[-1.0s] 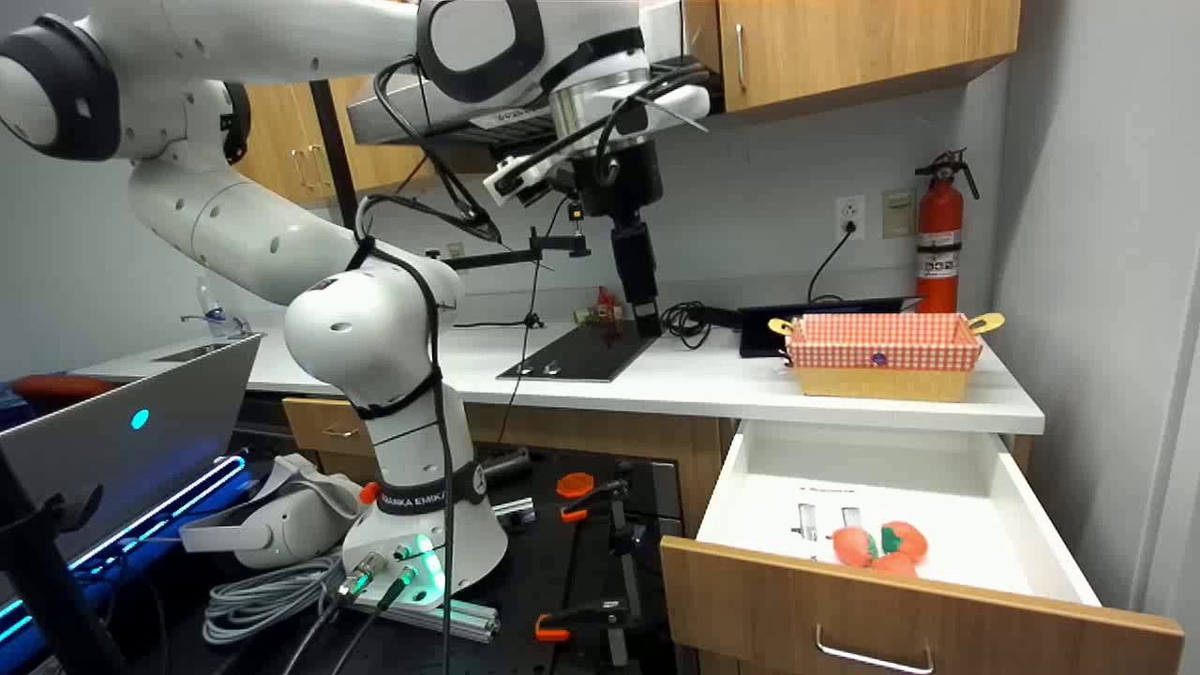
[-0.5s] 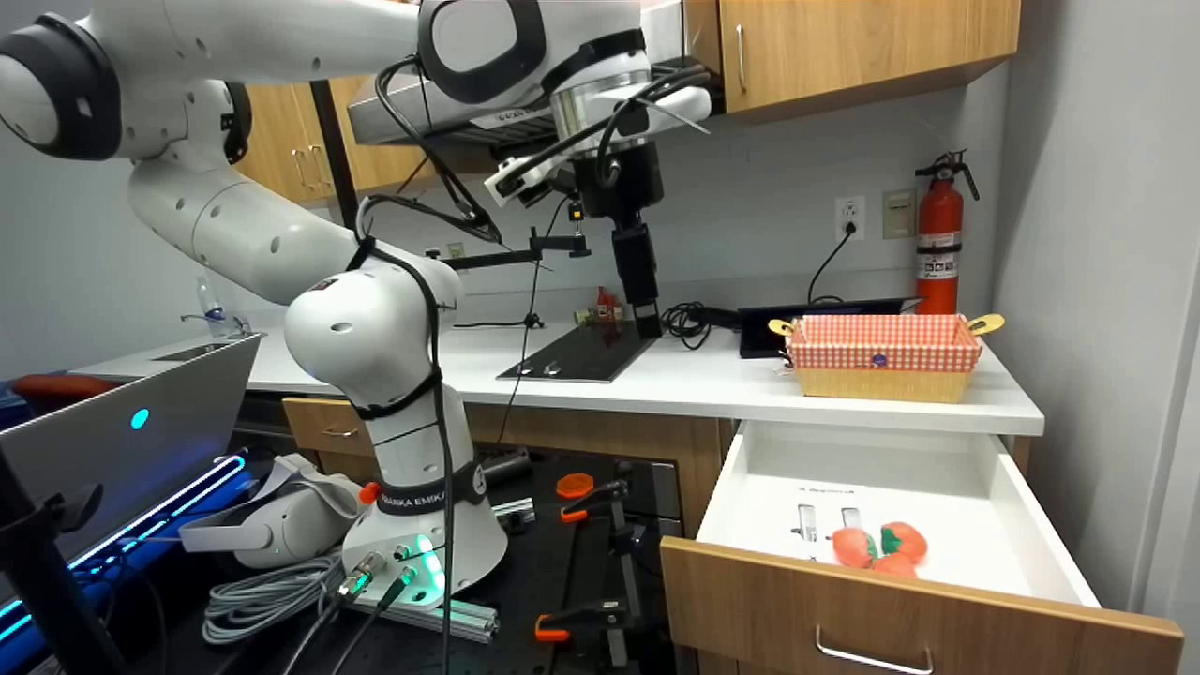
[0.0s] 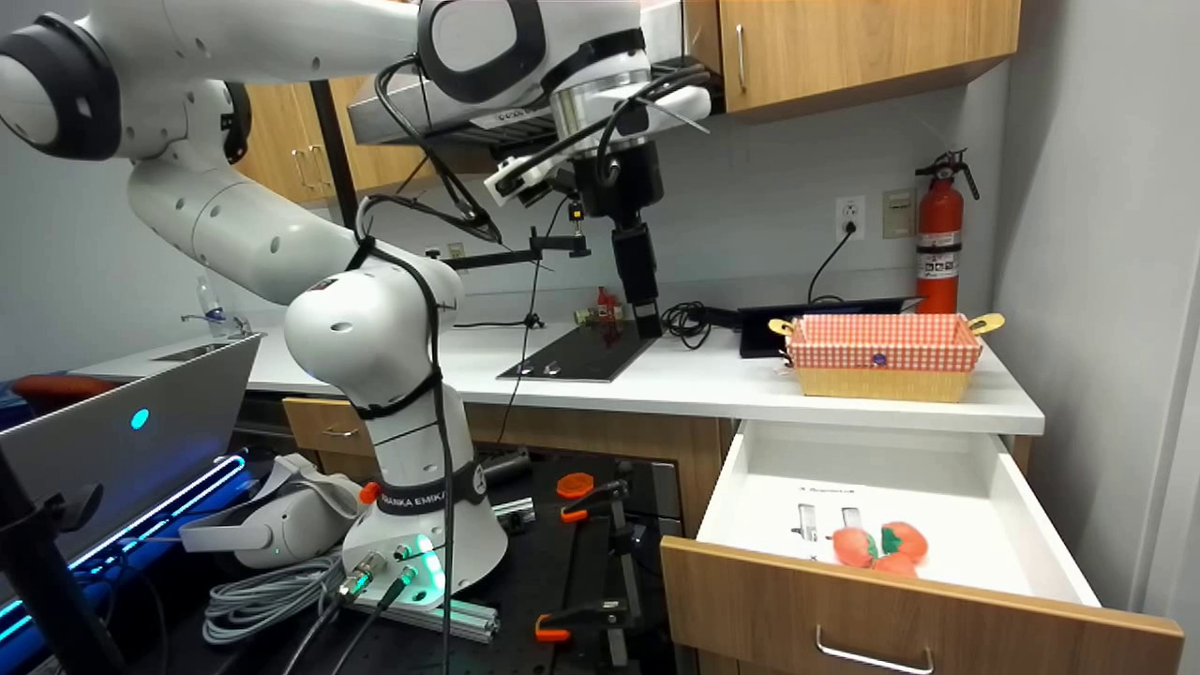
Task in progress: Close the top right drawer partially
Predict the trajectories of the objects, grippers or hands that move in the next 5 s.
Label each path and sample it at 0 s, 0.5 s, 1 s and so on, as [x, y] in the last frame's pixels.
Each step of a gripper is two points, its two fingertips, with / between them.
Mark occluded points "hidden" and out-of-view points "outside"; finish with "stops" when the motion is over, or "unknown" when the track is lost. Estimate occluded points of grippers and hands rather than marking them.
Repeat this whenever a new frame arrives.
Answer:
gripper: [651, 336]/[646, 307] [733, 295]/[718, 275] [875, 270]/[843, 256] [880, 284]/[848, 268] [914, 385]/[881, 355] [938, 525]/[908, 471] [942, 601]/[924, 557] [919, 617]/[918, 613] [902, 619]/[902, 619] [881, 601]/[881, 601] [873, 578]/[873, 577]

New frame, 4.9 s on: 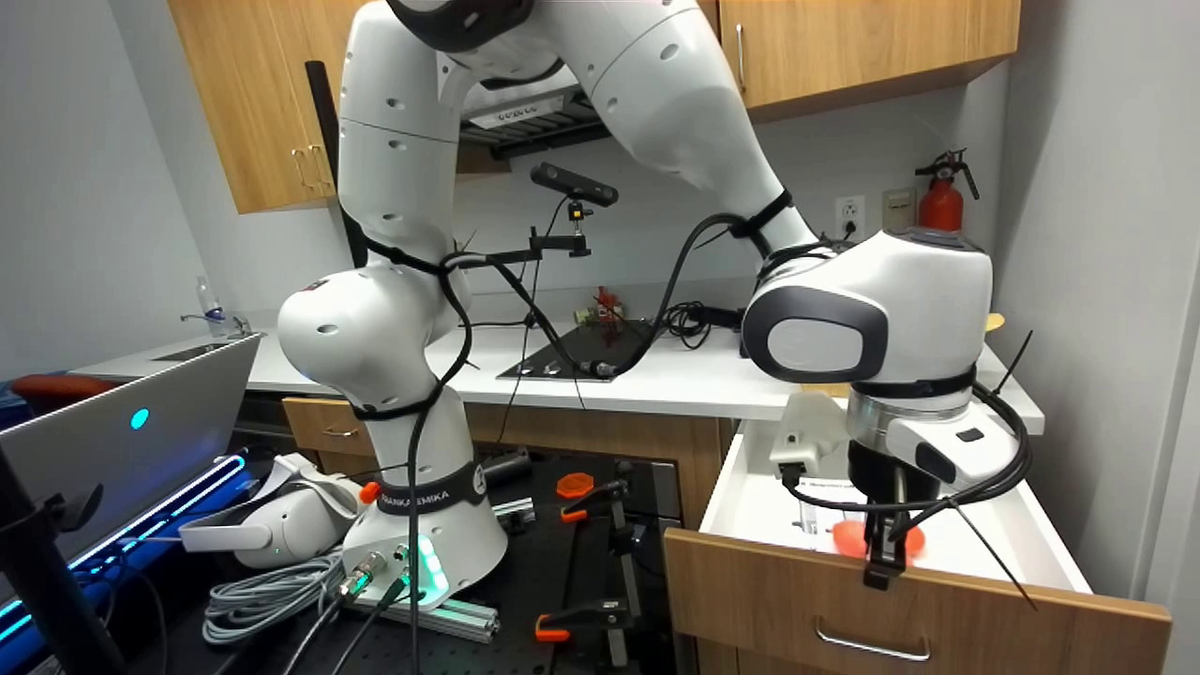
wooden drawer with metal handle: [900, 557] [894, 540] [889, 522] [885, 505] [883, 495] stops
gripper: [875, 585]/[875, 585] [867, 539]/[867, 538] [853, 474]/[853, 473] [894, 438]/[894, 438] [906, 392]/[906, 391] [890, 358]/[890, 357] [850, 355]/[850, 354] [823, 364]/[822, 363] [817, 365]/[816, 364] [816, 365]/[816, 364] [828, 376]/[816, 356]

